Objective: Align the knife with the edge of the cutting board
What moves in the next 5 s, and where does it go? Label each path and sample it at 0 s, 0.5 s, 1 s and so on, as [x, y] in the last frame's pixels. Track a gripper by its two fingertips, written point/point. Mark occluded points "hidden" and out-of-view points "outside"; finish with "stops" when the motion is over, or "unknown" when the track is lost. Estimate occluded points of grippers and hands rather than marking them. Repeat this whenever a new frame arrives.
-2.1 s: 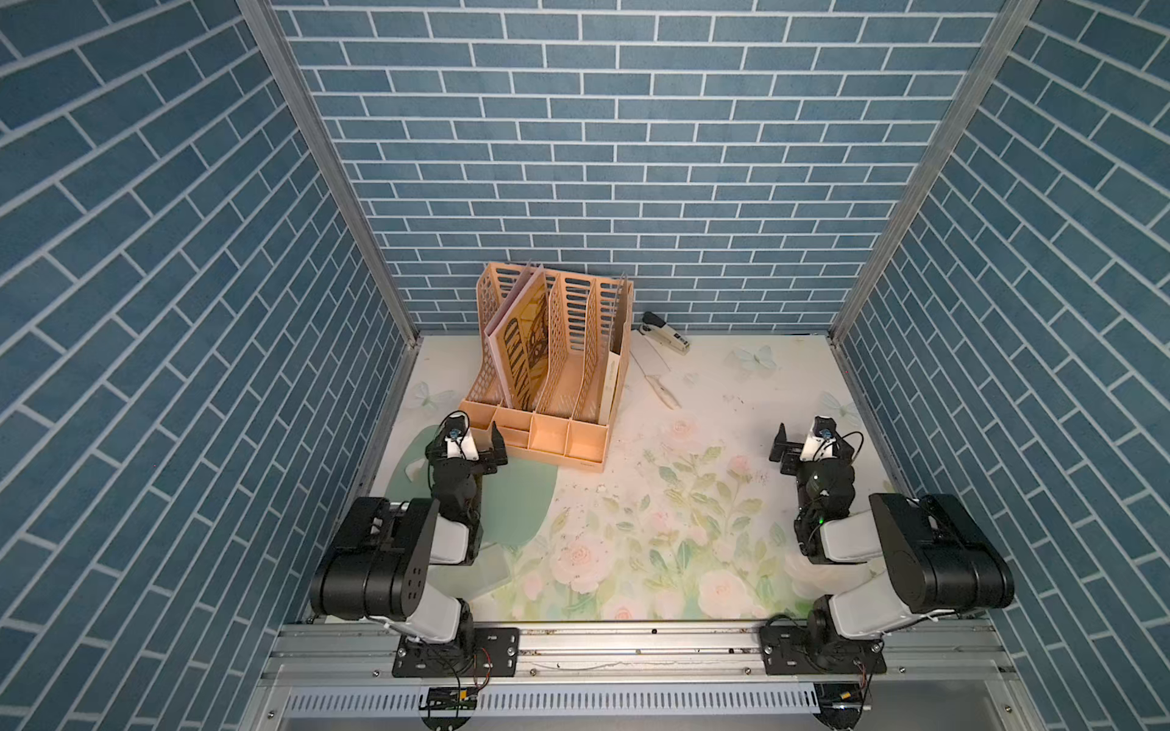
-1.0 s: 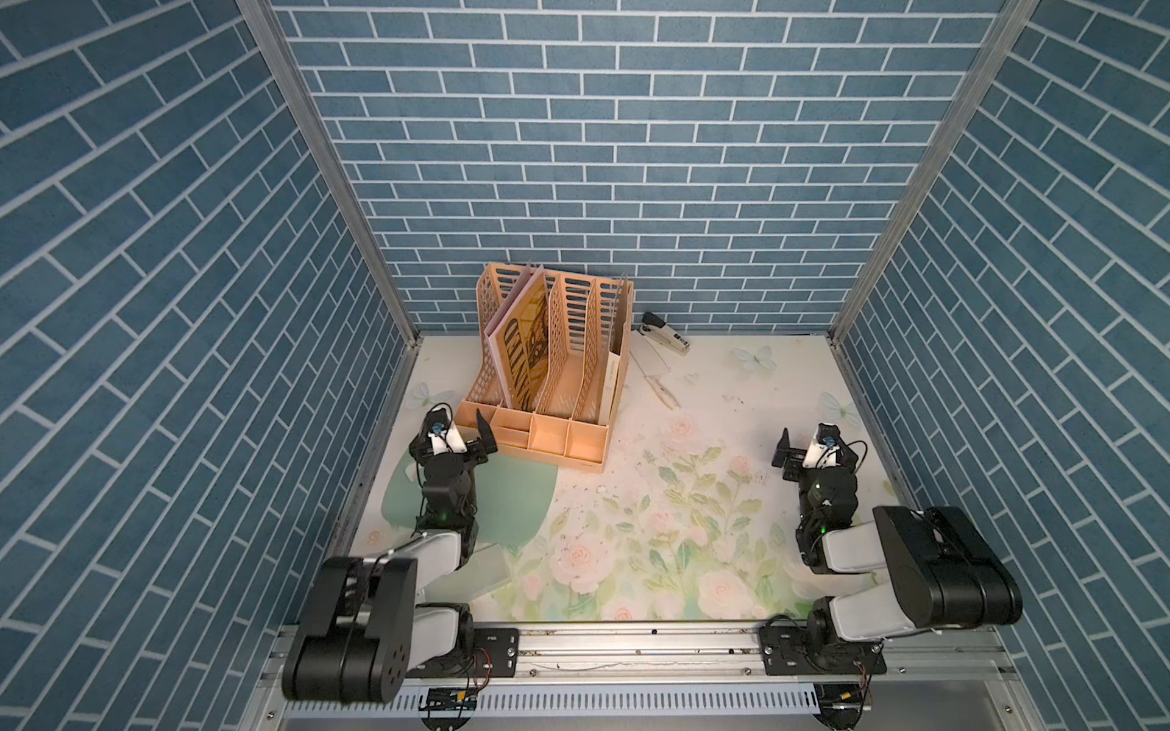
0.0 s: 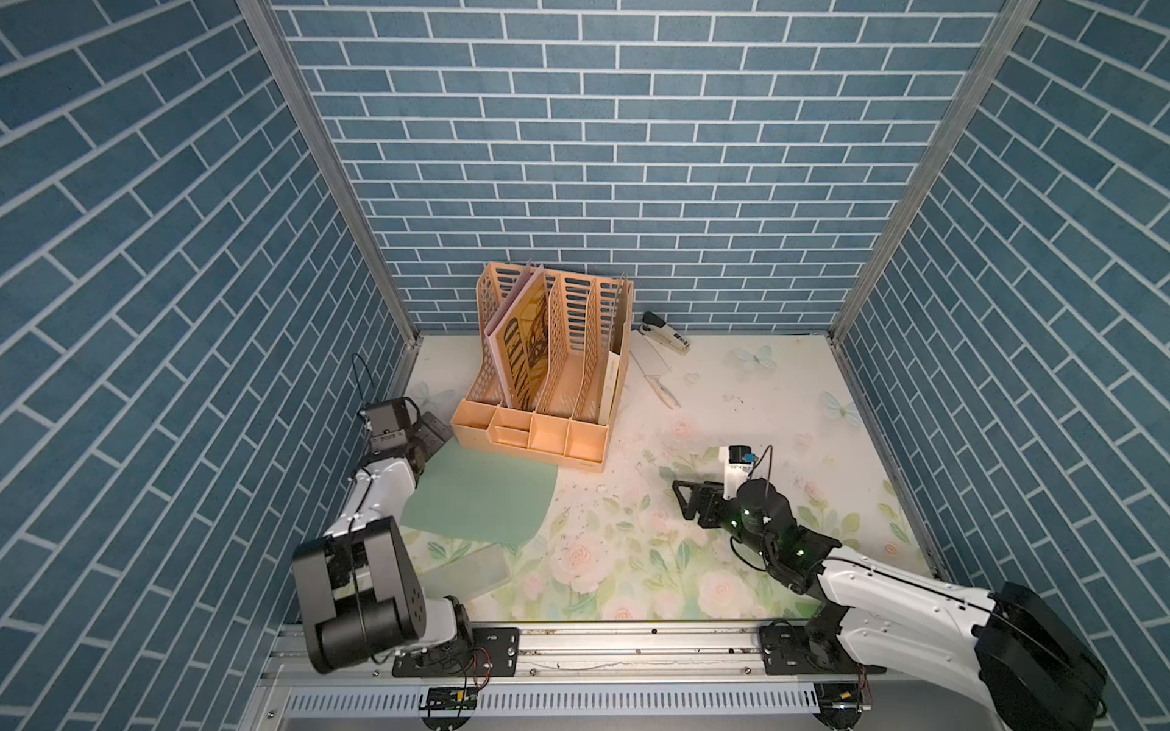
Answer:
green cutting board: [472, 493] [472, 493] [472, 493] [473, 494] [479, 495] [496, 497] [530, 504] [576, 510] [618, 516] [640, 509] [649, 496]
robot's left gripper: [402, 461]/[436, 428] [408, 456]/[435, 427] [414, 460]/[438, 432] [418, 462]/[442, 434] [431, 467]/[455, 440] [444, 474]/[468, 447] [477, 472]/[503, 450] [525, 483]/[553, 464] [564, 498]/[595, 483] [590, 482]/[620, 472] [605, 453]/[633, 441]
robot's right gripper: [675, 483]/[704, 485] [595, 510]/[627, 502] [563, 505]/[597, 496] [550, 495]/[586, 488] [562, 490]/[598, 483] [582, 488]/[618, 483] [607, 499]/[643, 495] [659, 494]/[695, 496] [685, 484]/[720, 492] stops

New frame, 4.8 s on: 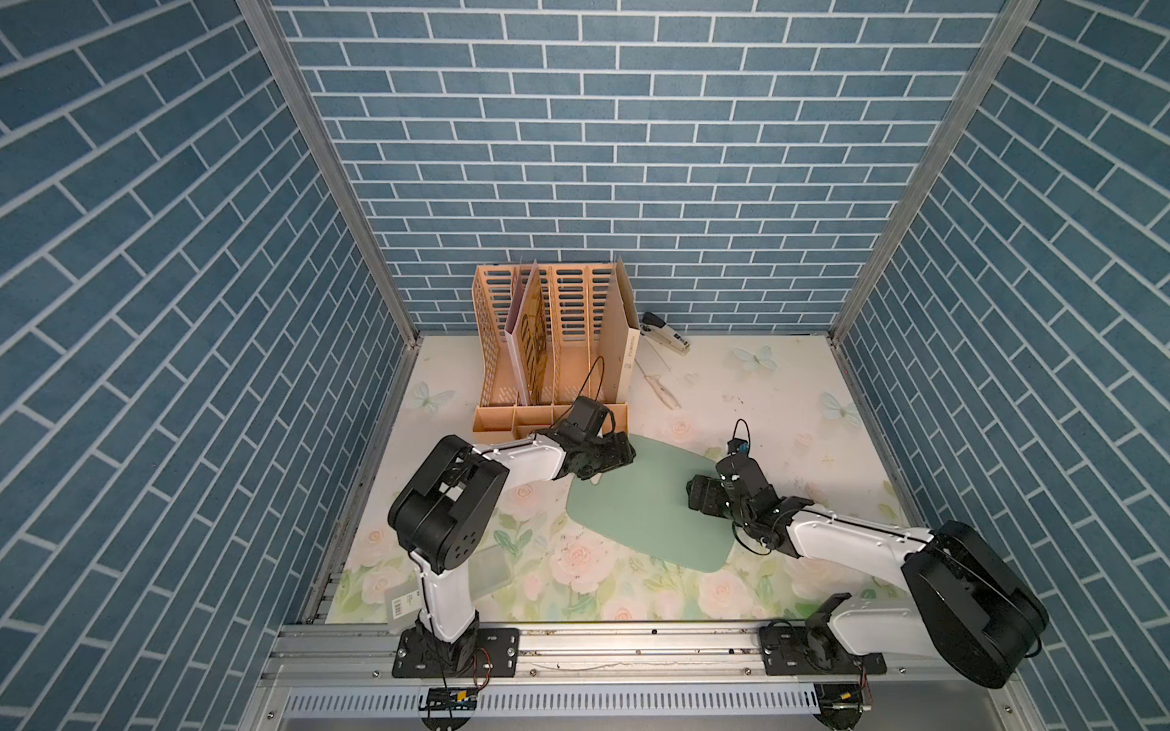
green cutting board: [651, 501] [645, 487] [641, 477] [644, 471] [645, 462] [657, 483] [663, 471] [663, 462] [640, 462] [629, 467] [629, 475]
orange file organizer: [552, 356] [541, 346] [534, 340] [534, 340] [534, 340] [534, 340] [533, 340] [529, 339] [511, 336] [501, 334] [501, 334]
robot's left gripper: [603, 462]/[632, 451] [593, 436]/[619, 423] [590, 458]/[616, 447] [589, 472]/[618, 462] [591, 453]/[619, 442] [609, 480]/[638, 474] [628, 446]/[658, 442] [616, 432]/[644, 428] [578, 439]/[603, 429] [575, 464]/[603, 457] [575, 470]/[604, 461]
robot's right gripper: [689, 485]/[724, 493] [701, 486]/[737, 496] [695, 481]/[729, 493] [690, 451]/[723, 463] [686, 430]/[718, 439] [708, 463]/[741, 473] [722, 469]/[757, 481] [711, 452]/[745, 463] [679, 441]/[710, 449] stops

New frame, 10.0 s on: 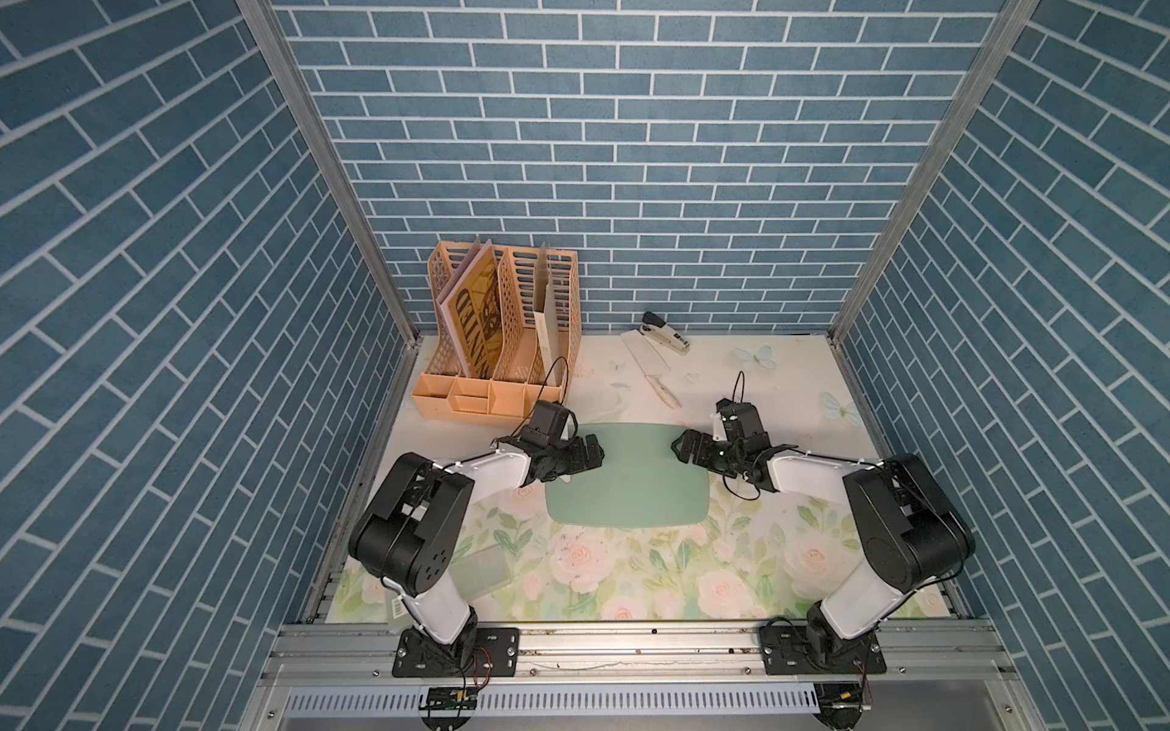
white knife: [651, 369] [651, 369] [651, 369] [651, 369] [649, 369] [645, 369] [641, 368] [627, 334] [673, 384] [693, 458] [691, 480]
robot's left gripper: [565, 464]/[602, 454] [520, 387]/[557, 372] [483, 432]/[525, 417] [472, 453]/[516, 439] stops
robot's right gripper: [673, 446]/[706, 458] [686, 400]/[723, 410] [675, 373]/[708, 373] [659, 384]/[686, 381] [647, 396]/[672, 391] [655, 396]/[668, 393] [652, 396]/[662, 394] [627, 362]/[636, 360] [663, 404]/[674, 404] [685, 513]/[698, 512] [676, 530]/[690, 529]

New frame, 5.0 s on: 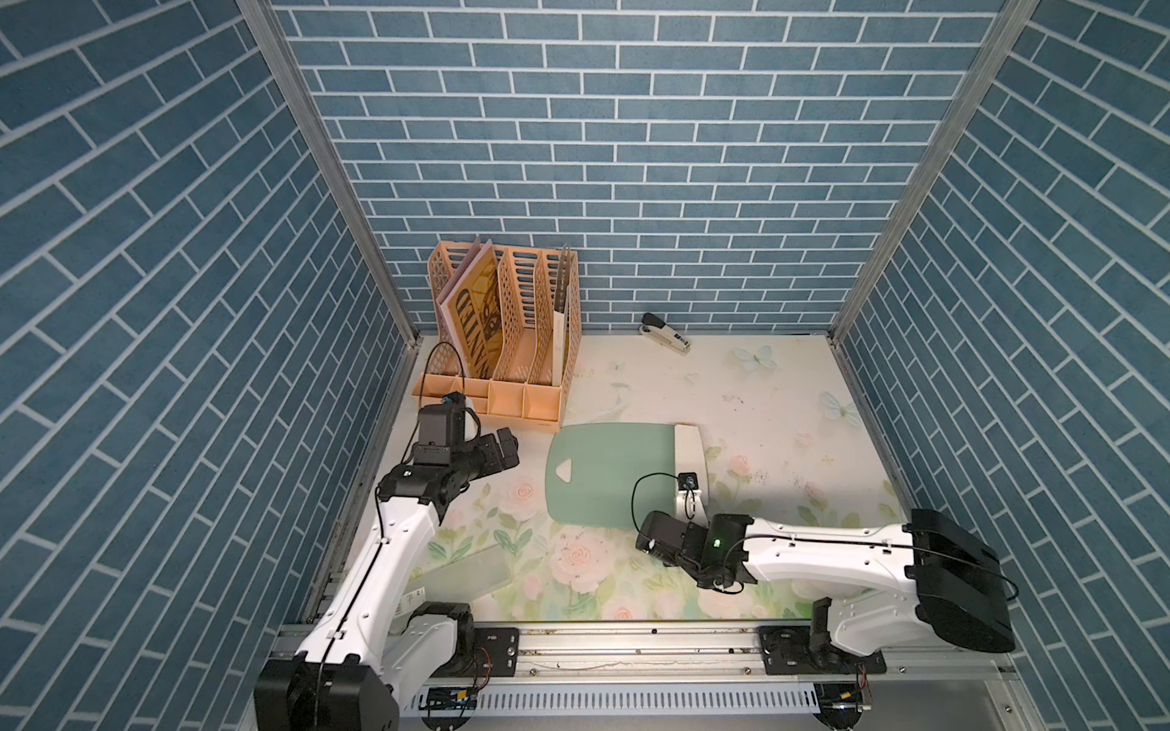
white knife: [691, 481] [686, 488] [687, 496] stops

